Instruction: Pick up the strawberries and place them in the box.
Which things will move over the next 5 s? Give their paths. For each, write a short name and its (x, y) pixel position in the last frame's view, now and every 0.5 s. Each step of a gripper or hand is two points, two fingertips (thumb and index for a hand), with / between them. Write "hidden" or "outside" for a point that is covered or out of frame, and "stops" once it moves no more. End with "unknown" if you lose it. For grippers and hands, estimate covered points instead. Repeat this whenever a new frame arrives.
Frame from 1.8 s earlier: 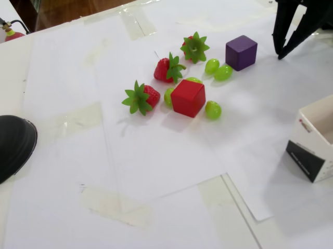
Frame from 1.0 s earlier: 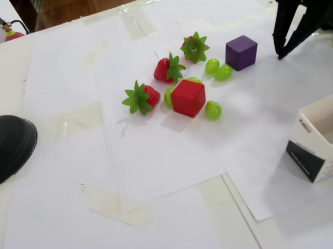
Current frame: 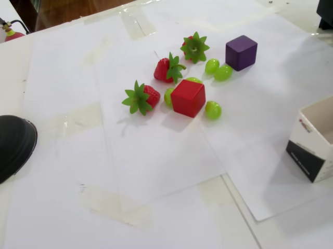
red toy strawberry with green leaves: (194, 48) (194, 48) (194, 48) (194, 48) (194, 48) (193, 48) (192, 47) (191, 47) (190, 42) (233, 7) hidden
black robot gripper: outside outside (197, 18)/(215, 24) (183, 22)/(210, 34) (176, 30)/(206, 45) (181, 39)/(204, 50) (182, 42)/(204, 53) (182, 40)/(203, 55) (183, 34)/(203, 51) outside outside

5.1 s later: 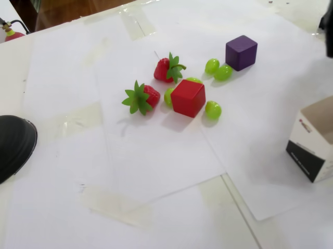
red toy strawberry with green leaves: (168, 69) (168, 69) (168, 69) (168, 69) (168, 69) (168, 69) (169, 69) (165, 72) (160, 76) (165, 73) (169, 71)
green toy grape: (171, 96) (171, 96) (171, 96) (171, 96) (171, 96) (171, 96) (171, 96) (170, 94) (166, 91) (164, 94) (164, 93)
black robot gripper: outside outside (264, 57)/(332, 73) (195, 32)/(250, 43) (149, 45)/(187, 53) (146, 59)/(179, 67) (154, 65)/(182, 73) (165, 69)/(185, 75) (161, 67)/(184, 74) (146, 63)/(181, 74) (148, 67)/(180, 77)

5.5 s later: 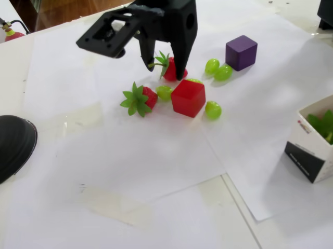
red toy strawberry with green leaves: (172, 68) (179, 64) (182, 61) (181, 60) (180, 60) (180, 57) (180, 48) hidden hidden (329, 112) (328, 113)
black robot gripper: (151, 71)/(180, 80) (164, 73)/(182, 79) (168, 68)/(189, 74) (167, 59)/(198, 68) (172, 57)/(197, 66) (173, 59)/(196, 70) (173, 52)/(196, 63) outside outside (279, 101)/(326, 126) (142, 48)/(214, 73)

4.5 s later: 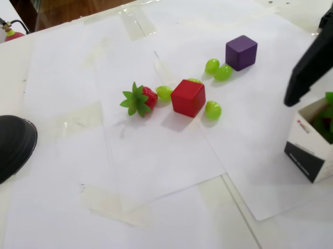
red toy strawberry with green leaves: (140, 100) (140, 100) (140, 100) (140, 100) (142, 101) (142, 104) (175, 106) (277, 107) (329, 117) (329, 120) (331, 115)
white and black cardboard box: (315, 139) (315, 139) (315, 139) (315, 139) (315, 139) (315, 139) (315, 139) (316, 139) (323, 144) stops
black robot gripper: (288, 105)/(332, 130) (151, 52)/(222, 77) (121, 50)/(175, 91) (125, 81)/(159, 115) (132, 92)/(158, 121) (135, 97)/(157, 122) (163, 104)/(186, 124) (256, 116)/(286, 130) (310, 129)/(332, 140) (287, 103)/(332, 130) (276, 57)/(332, 80)

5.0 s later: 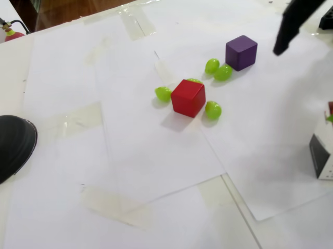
red toy strawberry with green leaves: (331, 114) (331, 114) (331, 114) (331, 114) (331, 114) (331, 114) (330, 114) (328, 114) (328, 115) (326, 108) (317, 72)
purple cube: (241, 53) (241, 53) (241, 53) (241, 53) (242, 53) (242, 54) (246, 56) (251, 57) stops
white and black cardboard box: (326, 144) (326, 144) (326, 144) (326, 144) (326, 144) (326, 144) (323, 142) (319, 141) (319, 141) (318, 135) (309, 105)
black robot gripper: (277, 54)/(332, 75) (264, 29)/(280, 39) (260, 29)/(263, 34) (255, 38)/(257, 43) (255, 44)/(257, 48) (258, 47)/(260, 51) (265, 51)/(267, 56) (273, 56)/(276, 60) (275, 55)/(278, 59) (277, 54)/(280, 59) (278, 54)/(281, 58)
human hand: outside outside outside outside outside outside outside (314, 87)/(326, 100) outside outside (310, 44)/(294, 53)

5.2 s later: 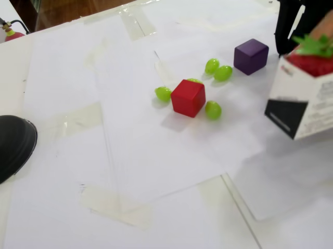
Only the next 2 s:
red toy strawberry with green leaves: (314, 58) (324, 116) stops
white and black cardboard box: (305, 92) (314, 143) stops
human hand: (310, 44)/(294, 53) (324, 99)/(314, 106) outside outside outside

